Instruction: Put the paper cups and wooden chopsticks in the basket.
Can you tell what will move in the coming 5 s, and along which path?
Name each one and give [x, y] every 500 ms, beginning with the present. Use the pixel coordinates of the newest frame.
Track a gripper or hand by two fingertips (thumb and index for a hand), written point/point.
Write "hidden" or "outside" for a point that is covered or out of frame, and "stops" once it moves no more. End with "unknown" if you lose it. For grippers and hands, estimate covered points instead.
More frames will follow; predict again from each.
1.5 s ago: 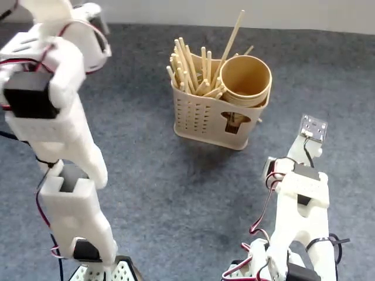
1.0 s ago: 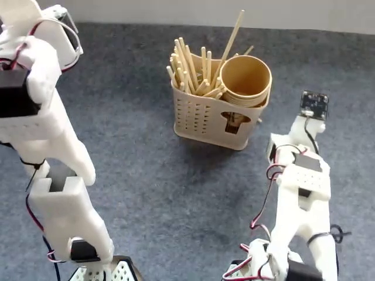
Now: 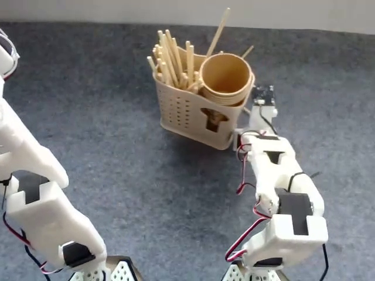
beige plastic basket: [202, 101] [185, 102] [168, 103] stops
stack of paper cups: [224, 84] [203, 87] [182, 91] [186, 88] stops
bundle of wooden chopsticks: [177, 74] [161, 72] [145, 70] stops
wooden chopstick: [229, 97] [229, 97] [229, 97] [229, 97] [229, 97] [230, 97] [230, 97] [233, 95] [243, 88] [253, 77] [251, 54]
right gripper: [251, 148]/[257, 148] [238, 148]/[243, 148] [224, 149]/[230, 148] [242, 135]/[249, 135] [244, 115]/[258, 114] [240, 112]/[251, 111] [236, 110]/[244, 108] [235, 106]/[240, 104] [244, 100]/[249, 98] [252, 87]/[257, 86] [249, 63]/[254, 63]

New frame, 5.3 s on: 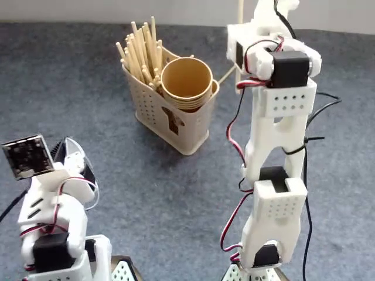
wooden chopstick: [240, 34] hidden hidden [139, 26] [133, 39] [147, 50] [147, 47] [142, 41] [137, 35] [138, 36] [148, 52]
left gripper: [67, 137]/[62, 141] [80, 154]/[76, 157] [84, 160]/[79, 163] stops
right gripper: [238, 42]/[243, 42] [203, 20]/[207, 19] [161, 11]/[166, 8] [132, 6]/[138, 3] [131, 45]/[138, 42] [150, 69]/[157, 65] [146, 58]/[154, 54] [136, 40]/[144, 37] [126, 22]/[135, 19] [131, 30]/[143, 23] [138, 33]/[152, 22]

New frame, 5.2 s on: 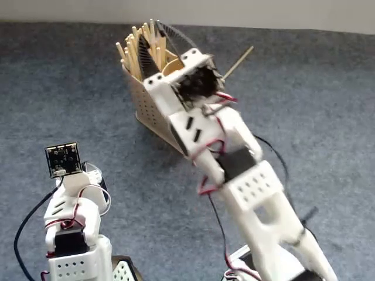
wooden chopstick: [227, 74] [227, 74] [227, 74] [227, 74] hidden hidden hidden hidden [226, 91] [237, 104] [241, 106]
right gripper: [141, 34]/[156, 21] [213, 41]/[229, 39] [247, 65]/[263, 68] [230, 81]/[247, 88] [219, 84]/[235, 91] [220, 83]/[235, 89] [221, 83]/[234, 87] [221, 88]/[232, 91] [221, 93]/[229, 95] [234, 106]/[242, 106] [238, 111]/[248, 110]
human hand: outside outside outside [244, 271]/[212, 278] [226, 259]/[204, 275] [227, 262]/[210, 277] [229, 263]/[214, 280] outside outside outside outside

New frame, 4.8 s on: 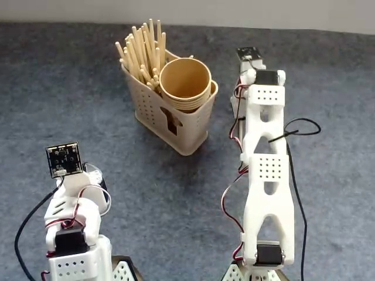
wooden chopstick: [241, 107] [240, 104] [242, 101] [250, 89] [259, 77] [269, 59] [257, 46] [202, 28] hidden [132, 23] [141, 39]
right gripper: [238, 117]/[248, 115] [238, 103]/[249, 103] [240, 108]/[247, 107] [249, 98]/[255, 98] [257, 88]/[263, 88] [268, 73]/[272, 73] [257, 62]/[262, 61] [195, 19]/[202, 16] [140, 2]/[147, 1] [124, 3]/[131, 1] [125, 9]/[134, 6]

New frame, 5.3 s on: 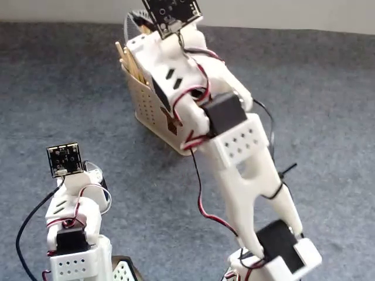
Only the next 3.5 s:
left gripper: [86, 161]/[81, 163] [86, 160]/[81, 162] [86, 157]/[81, 159] [94, 156]/[89, 158] [103, 159]/[98, 161] [107, 183]/[101, 184] [105, 203]/[100, 204] [105, 205]/[100, 205]
right gripper: [128, 13]/[138, 10] [179, 89]/[186, 87] [212, 131]/[218, 129] [213, 161]/[219, 159] [214, 179]/[220, 176] [226, 197]/[231, 195] stops

